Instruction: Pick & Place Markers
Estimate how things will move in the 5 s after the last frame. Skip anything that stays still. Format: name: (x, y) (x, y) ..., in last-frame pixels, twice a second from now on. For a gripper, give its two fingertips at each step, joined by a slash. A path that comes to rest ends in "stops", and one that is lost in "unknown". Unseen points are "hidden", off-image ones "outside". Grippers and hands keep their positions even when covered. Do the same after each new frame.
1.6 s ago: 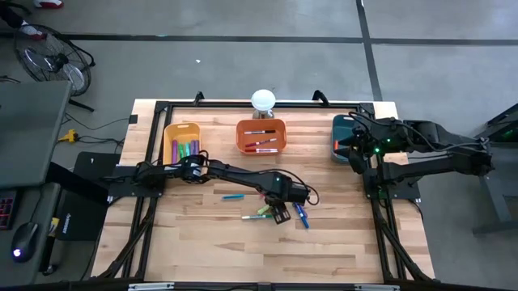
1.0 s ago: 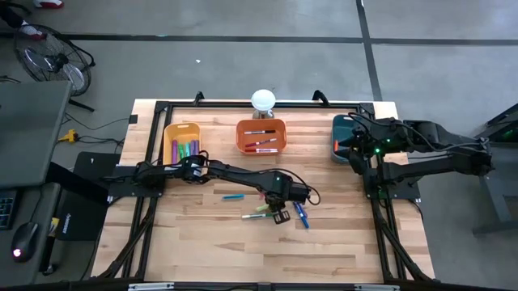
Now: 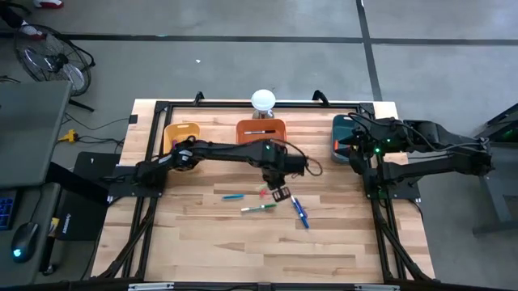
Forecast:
light green highlighter: (265, 185) (256, 168) (247, 151) (218, 150) (189, 150) (183, 153) stops
white marker with green cap: (258, 208) (257, 202) (256, 196) stops
robot's left gripper: (273, 182)/(275, 185) (272, 159)/(273, 162) (260, 142)/(262, 145) (238, 127)/(240, 130) (196, 131)/(198, 133) (186, 145)/(189, 145) (187, 144)/(189, 145) (182, 148)/(185, 148) (180, 151)/(184, 151) (181, 148)/(191, 148) (206, 138)/(211, 142)
robot's right gripper: (335, 152)/(338, 144) (335, 150)/(339, 142) (335, 150)/(339, 141) (343, 135)/(348, 127) (358, 131)/(363, 123) (357, 131)/(362, 123) (357, 132)/(361, 124) (356, 133)/(361, 125) stops

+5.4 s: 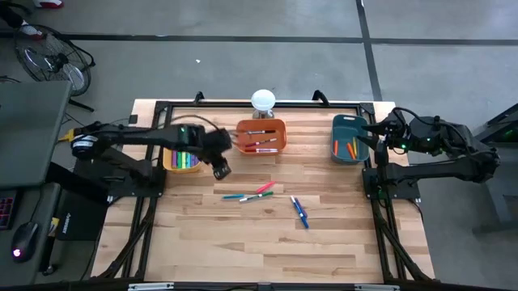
robot's left gripper: (224, 158)/(227, 165) (242, 186)/(244, 195) (252, 189)/(253, 202) (253, 190)/(255, 202) (252, 189)/(254, 202) (250, 196)/(252, 208) (251, 201)/(252, 205) (249, 206)/(250, 206) (250, 204)/(250, 205) (245, 203)/(246, 203) (253, 177)/(253, 178)

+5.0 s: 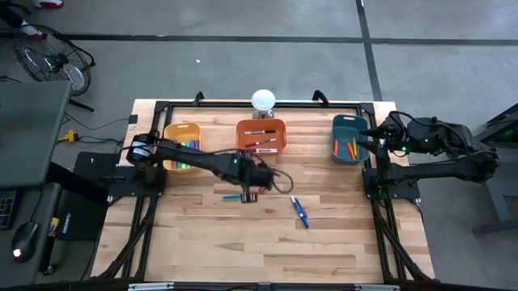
robot's left gripper: (253, 177)/(253, 178) (253, 155)/(253, 156) (257, 136)/(257, 137) (256, 137)/(256, 137) (256, 139)/(256, 139) (262, 150)/(262, 150) (286, 172)/(285, 173) (296, 190)/(289, 197) (300, 197)/(293, 204) (298, 187)/(293, 196) (261, 180)/(260, 189)
robot's right gripper: (355, 142)/(359, 134) (355, 142)/(359, 134) (355, 142)/(359, 134) (355, 142)/(359, 134) (355, 143)/(359, 135) (355, 144)/(358, 136) (355, 145)/(358, 137) (355, 146)/(358, 137) (355, 146)/(358, 137) (344, 157)/(346, 149) (325, 162)/(328, 154)

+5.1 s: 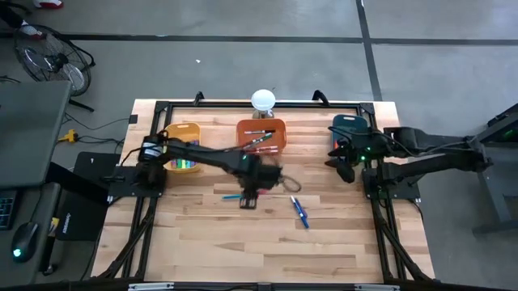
teal marker: (233, 196) hidden hidden hidden (234, 196) (240, 193) (267, 181) (286, 173) (292, 171) stops
robot's left gripper: (254, 185)/(253, 194) (228, 192)/(228, 201) (229, 193)/(230, 202) (228, 195)/(229, 203) (228, 195)/(228, 197) (237, 194)/(238, 195) (262, 183)/(262, 184) (286, 173)/(286, 175) (290, 173)/(290, 174) (291, 173)/(291, 175) (282, 169)/(284, 180)
robot's right gripper: (325, 164)/(328, 156) (325, 167)/(327, 158) (324, 167)/(327, 159) (325, 169)/(327, 160) (314, 181)/(316, 173) (306, 188)/(306, 179) (298, 190)/(298, 182) (292, 182)/(293, 173) (288, 178)/(289, 169) stops

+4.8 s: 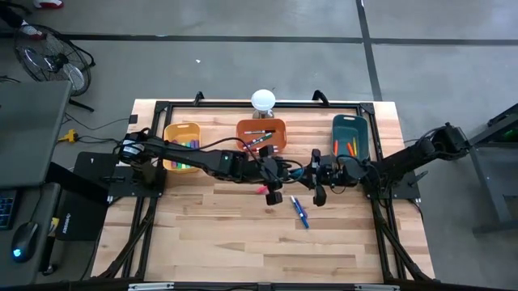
teal marker: (292, 171) (295, 171) (316, 145) hidden hidden (342, 148) stops
robot's left gripper: (289, 171)/(290, 178) (261, 160)/(264, 171) (246, 150)/(249, 160) (259, 139)/(262, 149) (262, 132)/(264, 143) (264, 136)/(265, 146) (259, 138)/(260, 148) (247, 144)/(249, 153) (225, 143)/(228, 151) (209, 147)/(213, 155) (202, 151)/(205, 157)
robot's right gripper: (289, 176)/(289, 174) (289, 173)/(289, 171) (310, 146)/(311, 144) (336, 130)/(338, 129) (345, 138)/(347, 138) (342, 144)/(345, 145) (338, 134)/(342, 134) (322, 122)/(325, 121) (297, 147)/(299, 144) (278, 174)/(278, 170) (275, 182)/(272, 174)

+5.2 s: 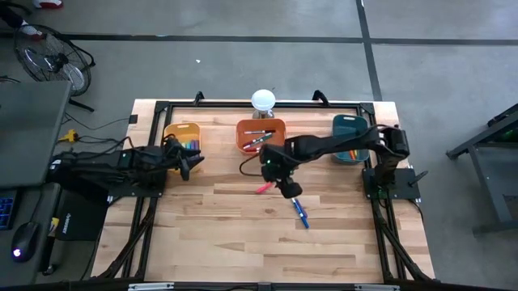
pink marker: (265, 187) (265, 187) (265, 187) (265, 187) hidden hidden hidden (274, 167) (302, 135) (338, 135) (343, 140)
robot's left gripper: (201, 152)/(204, 157) (200, 150)/(203, 157) (203, 161)/(204, 169) (204, 168)/(202, 176) stops
robot's right gripper: (276, 188)/(272, 179) (268, 192)/(264, 183) (268, 194)/(264, 186) (268, 193)/(264, 186) (267, 190)/(265, 187) (266, 188)/(265, 187) (268, 186)/(267, 185) (284, 172)/(284, 171) (311, 146)/(312, 145) (335, 137)/(336, 136) (341, 139)/(342, 139)

